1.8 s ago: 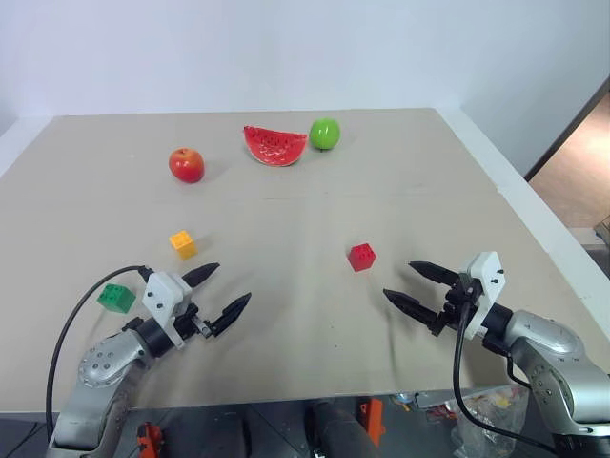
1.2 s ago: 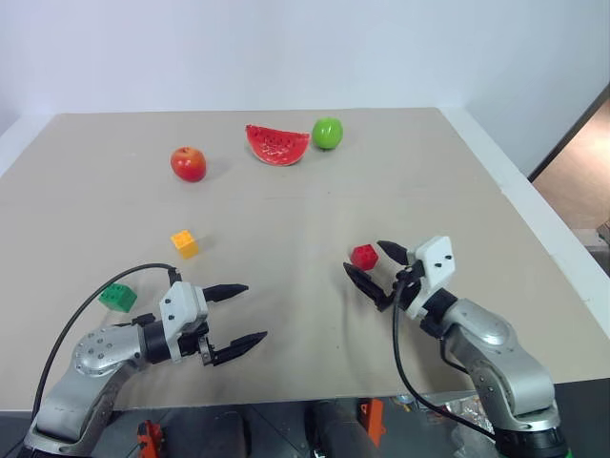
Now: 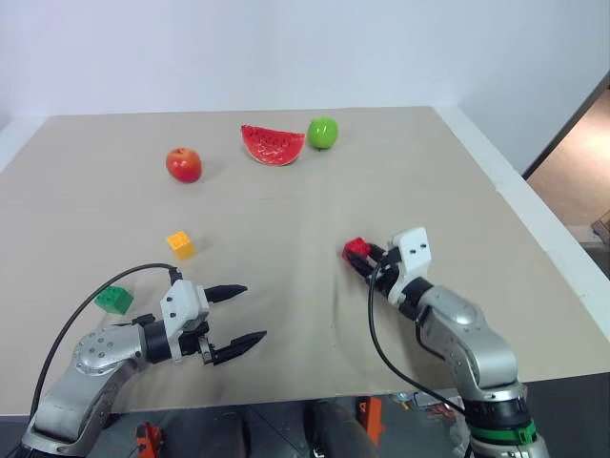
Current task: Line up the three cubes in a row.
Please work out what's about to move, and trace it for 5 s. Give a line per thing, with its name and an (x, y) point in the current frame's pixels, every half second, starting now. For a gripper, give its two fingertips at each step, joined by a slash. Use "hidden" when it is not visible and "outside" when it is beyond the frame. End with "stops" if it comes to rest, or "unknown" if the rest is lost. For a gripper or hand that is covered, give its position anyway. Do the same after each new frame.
red cube: (356, 251) (286, 262) (277, 272) (283, 271) stops
green cube: (114, 300) (108, 303) (106, 303) (106, 303) (106, 303) hidden (106, 302) (104, 304) (103, 305) (138, 303) (204, 264)
left gripper: (248, 288)/(267, 331) (221, 284)/(252, 316) (213, 287)/(245, 316) (213, 289)/(245, 320) (213, 289)/(245, 319) (185, 278)/(223, 302) (107, 280)/(155, 289) (70, 296)/(114, 298) (90, 302)/(128, 303) (126, 301)/(159, 303) (199, 254)/(220, 276)
right gripper: (365, 243)/(346, 252) (286, 249)/(282, 269) (274, 258)/(273, 279) (281, 256)/(280, 278) (284, 255)/(284, 281) (285, 246)/(291, 283) (278, 242)/(291, 291) (273, 242)/(286, 294) (281, 242)/(292, 293) (285, 241)/(293, 291) (293, 234)/(297, 283)

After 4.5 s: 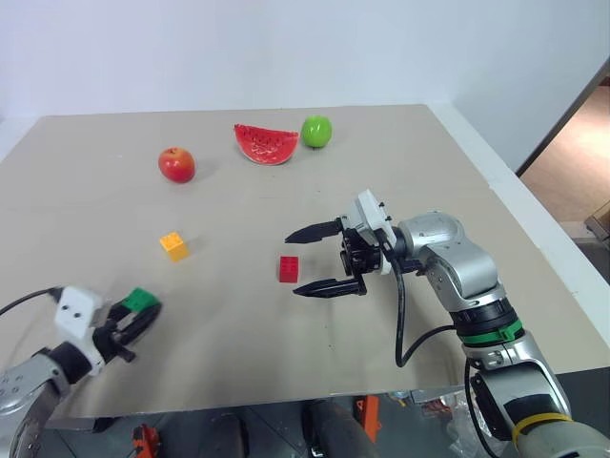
green cube: (140, 302) (205, 264) (226, 264) (243, 264) (244, 266) (245, 268) (242, 270) (242, 271) (242, 270) stops
left gripper: (129, 301)/(161, 303) (201, 254)/(221, 276) (224, 253)/(238, 276) (243, 252)/(253, 277) (244, 254)/(254, 279) (245, 256)/(254, 282) (252, 262)/(254, 288) (244, 260)/(242, 298) (203, 235)/(220, 272) (152, 218)/(188, 236) (152, 226)/(185, 240)
right gripper: (285, 240)/(293, 291) (293, 234)/(297, 283) (297, 233)/(299, 283) (300, 233)/(301, 283) stops

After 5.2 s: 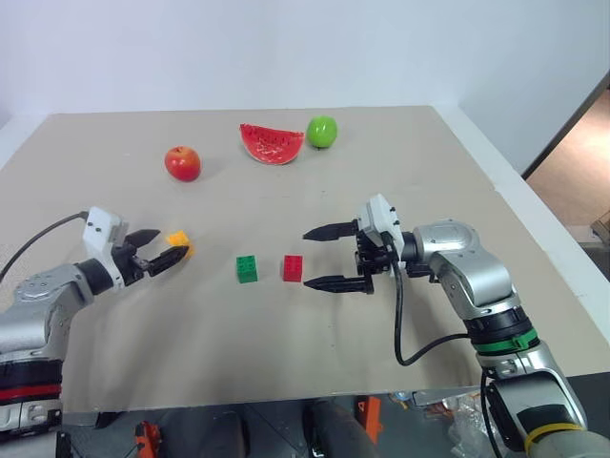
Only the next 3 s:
yellow cube: (180, 244) (179, 244) (189, 245) (193, 254) (179, 265) (191, 267) (203, 270)
left gripper: (160, 231)/(189, 247) (175, 240)/(193, 253) (183, 242)/(201, 254) (183, 253)/(207, 257) (166, 268)/(194, 265) (179, 270)/(209, 267) (192, 272)/(224, 270)

